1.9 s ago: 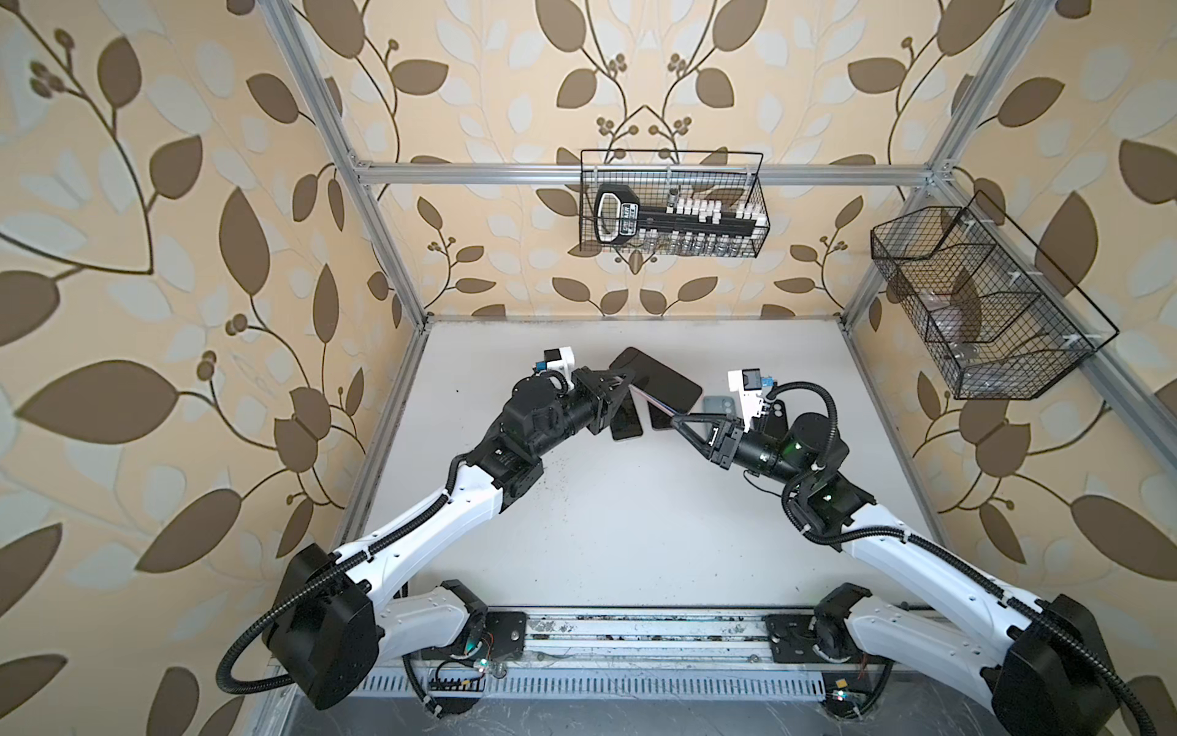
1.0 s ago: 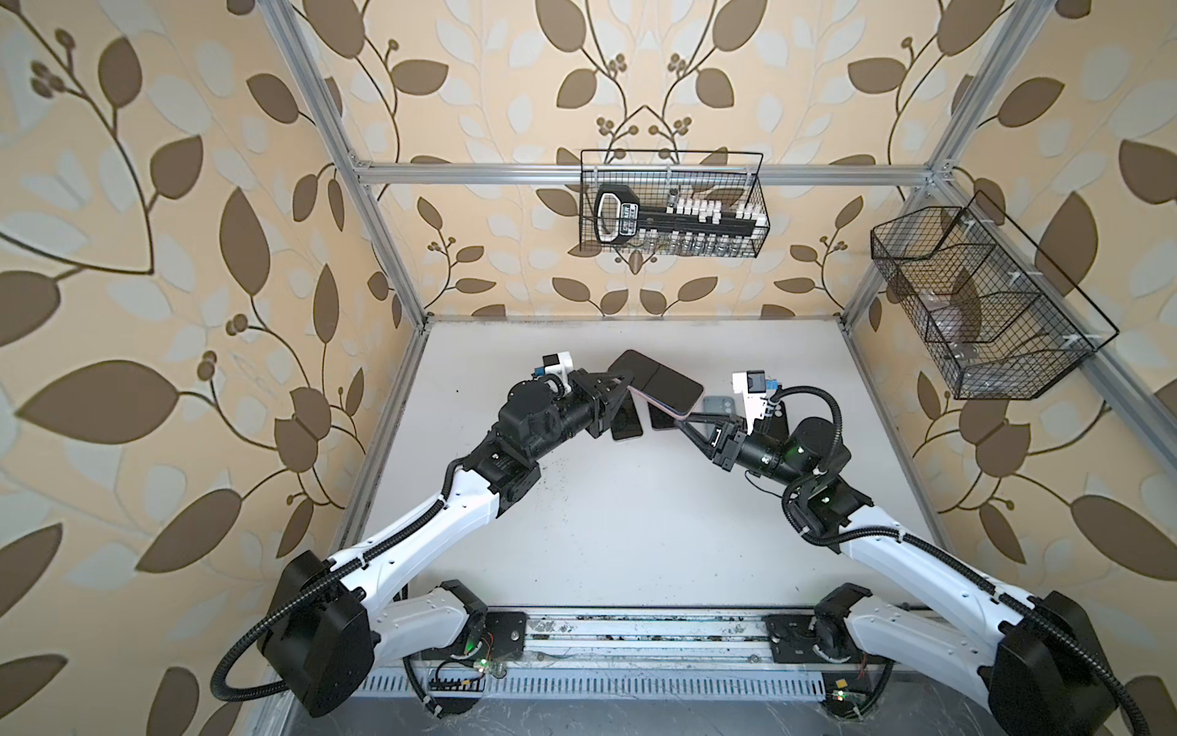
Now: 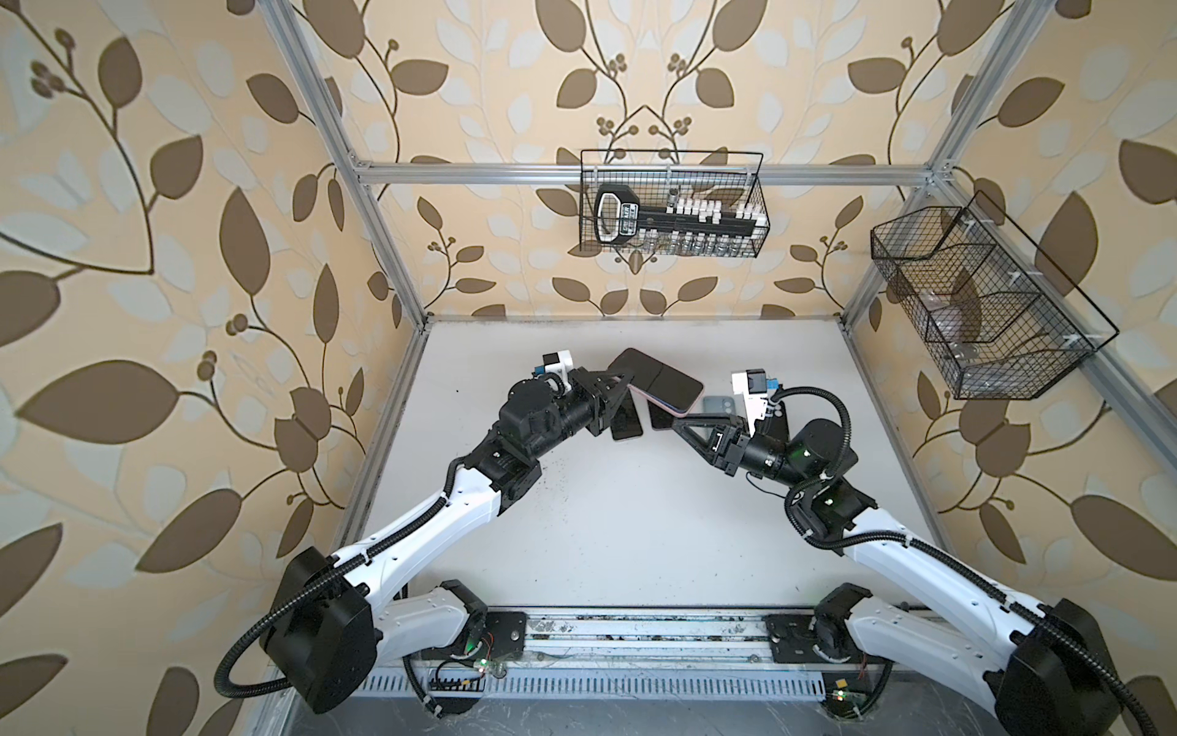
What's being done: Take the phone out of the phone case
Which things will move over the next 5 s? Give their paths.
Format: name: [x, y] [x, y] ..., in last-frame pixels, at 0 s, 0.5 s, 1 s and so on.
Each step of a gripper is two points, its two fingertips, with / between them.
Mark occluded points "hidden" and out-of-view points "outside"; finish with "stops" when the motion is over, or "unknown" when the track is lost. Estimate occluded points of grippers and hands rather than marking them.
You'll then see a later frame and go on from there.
black smartphone: [655, 381] [655, 381] [653, 379] [649, 375] [642, 358] [644, 401] stops
pink phone case: [655, 383] [655, 383] [653, 381] [649, 376] [642, 360] [644, 401] stops
left gripper: [631, 375]/[627, 386] [631, 375]/[627, 386] [629, 372]/[623, 385] [625, 367]/[621, 378] [627, 340]/[620, 349] [636, 377]/[633, 385] [638, 381]/[633, 388] [637, 381]/[633, 388] [641, 379]/[636, 387] [651, 377]/[645, 385] [656, 373]/[649, 383]
right gripper: [679, 418]/[673, 425] [679, 414]/[671, 420] [677, 414]/[671, 420] [684, 411]/[676, 419] [711, 395]/[695, 414] [699, 410]/[682, 434] [669, 434]/[663, 453] [665, 443]/[660, 454] [663, 448]/[657, 459] stops

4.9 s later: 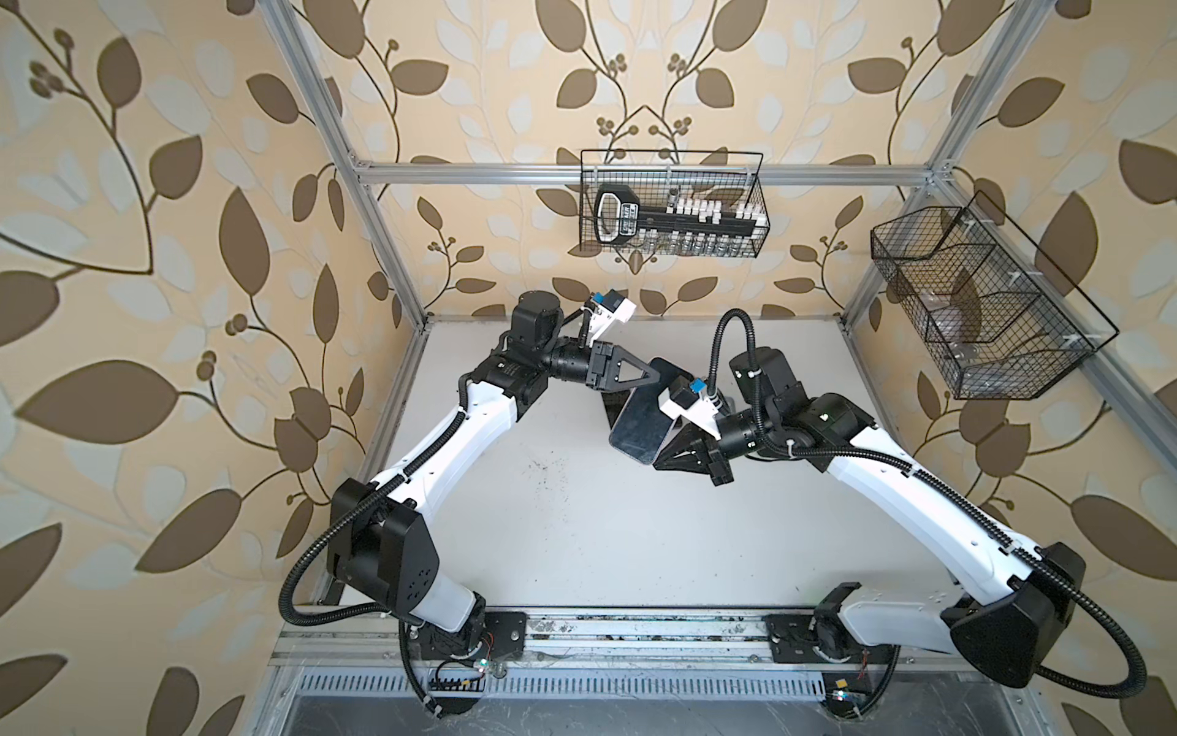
black smartphone: [651, 410] [643, 396] [639, 389] [651, 403] [651, 397] [655, 396] [665, 403] [672, 403] [679, 407] [689, 401] [682, 398]
pink phone case: [651, 410] [643, 397] [639, 390] [651, 405] [651, 399] [655, 398] [665, 406] [672, 406] [679, 409] stops
left gripper: [660, 375]/[653, 385] [639, 364]/[632, 374] [623, 361]/[618, 372] [631, 381]/[625, 394] [631, 375]/[625, 388] [634, 374]/[628, 387] [645, 381]/[639, 394] [652, 380]/[646, 393] [659, 383]/[652, 396] [660, 374]/[654, 400] [653, 380]/[647, 418]
right gripper: [657, 458]/[653, 466] [682, 441]/[676, 452] [700, 429]/[692, 442] [688, 435]/[681, 442] [688, 428]/[681, 434] [685, 430]/[676, 436] [702, 423]/[694, 439] [708, 421]/[699, 441] [712, 424]/[705, 443] [721, 421]/[712, 439] [710, 417]/[701, 433]

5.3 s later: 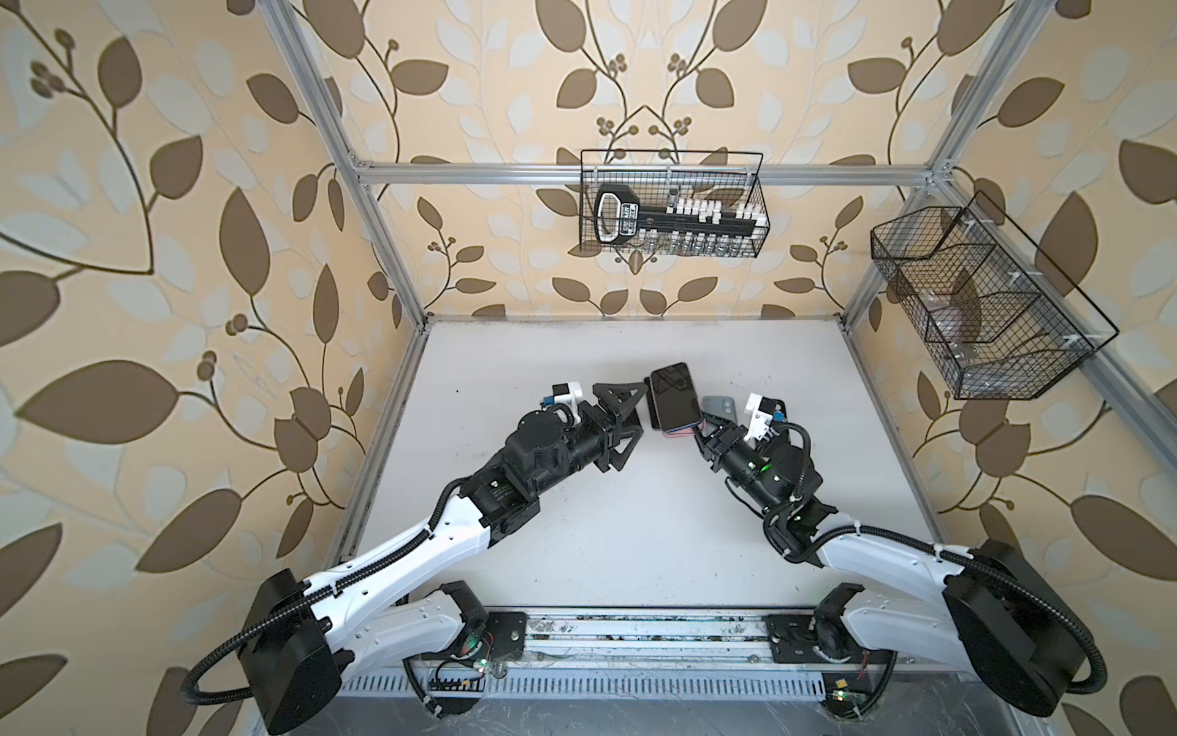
black smartphone: [675, 397] [663, 392] [658, 393] [649, 398] [646, 399] [646, 397] [646, 382] [604, 363] [562, 383] [545, 401] [556, 414]
pink phone case: [675, 401] [663, 397] [658, 399] [650, 405] [648, 407] [647, 408] [659, 412] [676, 438] [683, 467] [686, 481] [686, 482]
left gripper: [647, 386]/[642, 431] [654, 392]/[650, 438] [648, 389]/[647, 436] [641, 390]/[643, 434] [640, 405]/[639, 433] [640, 415]/[637, 429] [639, 398]/[634, 413] [598, 382]/[594, 397] [560, 398]/[556, 411] [545, 413]/[541, 425] [554, 423]/[549, 436]
right gripper: [701, 416]/[691, 429] [689, 410]/[678, 425] [683, 412]/[673, 428] [676, 418]/[663, 431] [675, 421]/[661, 432] [674, 423]/[660, 431] [681, 426]/[671, 429] [690, 448]/[683, 452] [694, 471]/[686, 475] [705, 477]/[700, 491] [720, 464]/[718, 492]

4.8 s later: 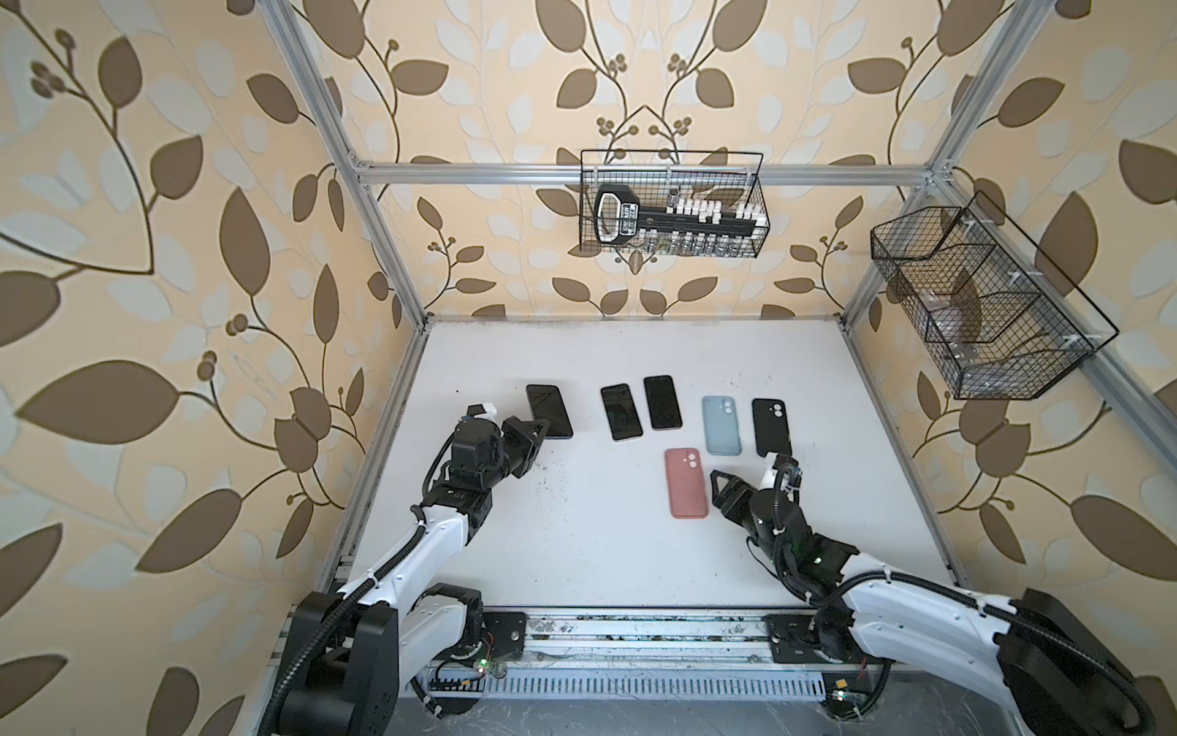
black smartphone: [548, 412] [565, 419] [569, 431] stops
left gripper: [548, 421]/[542, 434] [562, 428]/[556, 440] [567, 438]/[560, 449] [568, 435]/[562, 447] [552, 433]/[551, 446] [490, 437]/[523, 433] [451, 439]/[504, 425] stops
right gripper: [715, 471]/[713, 497] [723, 457]/[722, 488] [719, 462]/[717, 491] [720, 461]/[718, 491] [726, 455]/[730, 482] [745, 432]/[776, 444] [758, 425]/[806, 428] [763, 443]/[813, 445] stops

